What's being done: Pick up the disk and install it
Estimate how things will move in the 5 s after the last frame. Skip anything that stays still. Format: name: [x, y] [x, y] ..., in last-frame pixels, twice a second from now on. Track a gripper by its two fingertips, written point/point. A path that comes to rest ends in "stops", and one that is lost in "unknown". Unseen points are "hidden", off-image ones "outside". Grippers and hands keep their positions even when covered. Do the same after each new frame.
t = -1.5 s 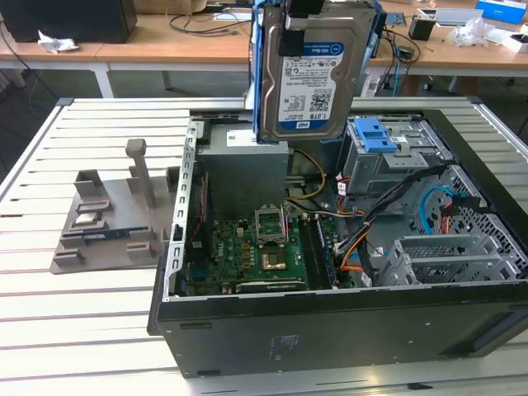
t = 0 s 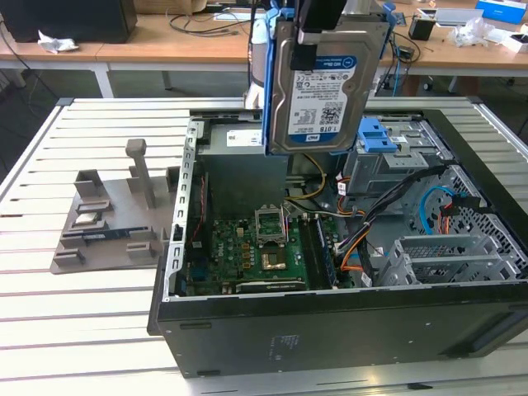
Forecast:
hard disk in blue caddy: [324, 82] [328, 87] [332, 92] [337, 97] [341, 103] [347, 112] [354, 123] [361, 133] [369, 144] [377, 154] [380, 156]
black two-finger gripper: [302, 67]/[300, 55] [306, 72]/[304, 60] [310, 77]/[308, 66] [314, 82]/[312, 71] [319, 89]/[316, 77] [326, 100]/[323, 87] [333, 111]/[329, 98] [341, 123]/[337, 109] [348, 134]/[344, 120] [355, 146]/[351, 132] [357, 149]/[353, 135]

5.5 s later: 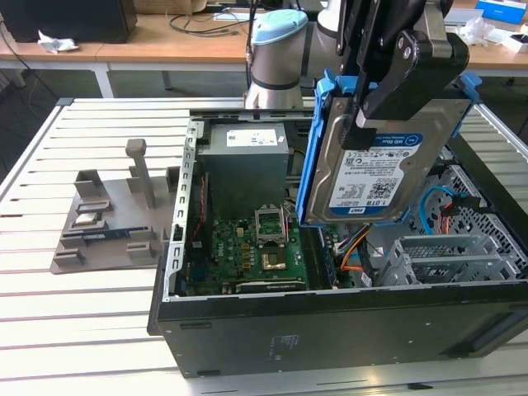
hard disk in blue caddy: [380, 153] [395, 153] [410, 152] [426, 152] [435, 153] [444, 154] [453, 155] [460, 157] [464, 161] [466, 166] [472, 170]
black two-finger gripper: [356, 147]/[351, 132] [373, 147]/[368, 132] [391, 147]/[386, 133] [408, 148]/[403, 133] [419, 149]/[413, 134] [429, 150]/[423, 135] [439, 151]/[433, 136] [448, 153]/[441, 139] [451, 158]/[445, 143] [455, 163]/[448, 148] [462, 168]/[455, 153]

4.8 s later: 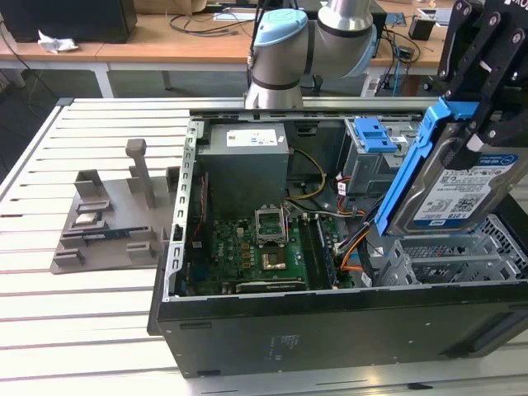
hard disk in blue caddy: [468, 169] [479, 172] [490, 175] [500, 176] [504, 176] [506, 176] [506, 176] [506, 176] [502, 181] [497, 188] [492, 194]
black two-finger gripper: [457, 167]/[450, 152] [470, 169]/[463, 155] [483, 172]/[476, 158] [495, 174]/[488, 160] [500, 173]/[492, 159] [502, 173]/[493, 159] [502, 173]/[493, 159] [502, 173]/[493, 159] [497, 178]/[489, 165] [490, 185]/[483, 171] [484, 191]/[477, 178]

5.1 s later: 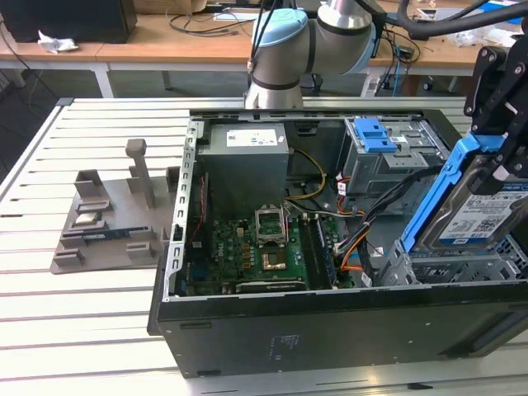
hard disk in blue caddy: [491, 196] [485, 202] [480, 209] [473, 217] [464, 231] [454, 244] [444, 257] [435, 271] stops
black two-finger gripper: [483, 192]/[476, 179] [477, 200]/[471, 187] [471, 207]/[465, 194] [467, 213]/[461, 200] [465, 211]/[459, 200] [463, 209]/[458, 199] [461, 208]/[456, 199] [460, 206]/[455, 198] [458, 204]/[454, 197] [462, 203]/[458, 197] [469, 203]/[464, 197]

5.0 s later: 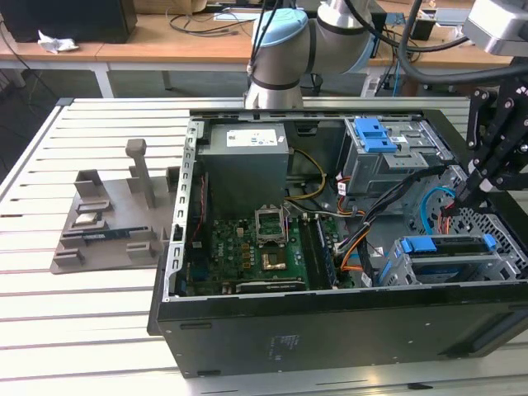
black two-finger gripper: [469, 203]/[464, 197] [473, 206]/[469, 200] [476, 209]/[472, 203] [480, 210]/[476, 204] [482, 210]/[478, 205] [483, 210]/[478, 205] [483, 210]/[478, 205] [485, 211]/[476, 197] [487, 211]/[473, 190] [483, 211]/[470, 190] [479, 210]/[467, 190]

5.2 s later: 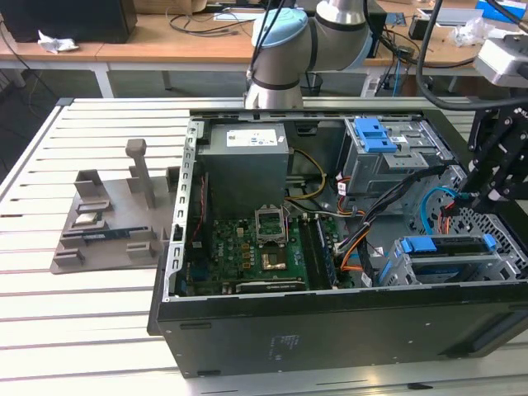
power cable with black connector: [456, 210] [456, 210] [456, 210] [455, 210] [457, 216] [458, 220] [457, 223] [456, 225] stops
black two-finger gripper: [478, 210]/[465, 191] [476, 212]/[463, 193] [474, 211]/[464, 197] [471, 209]/[467, 201] [473, 219]/[469, 211] [474, 226]/[470, 219] [472, 230]/[468, 222] [471, 234]/[467, 226] [469, 238]/[465, 230] stops

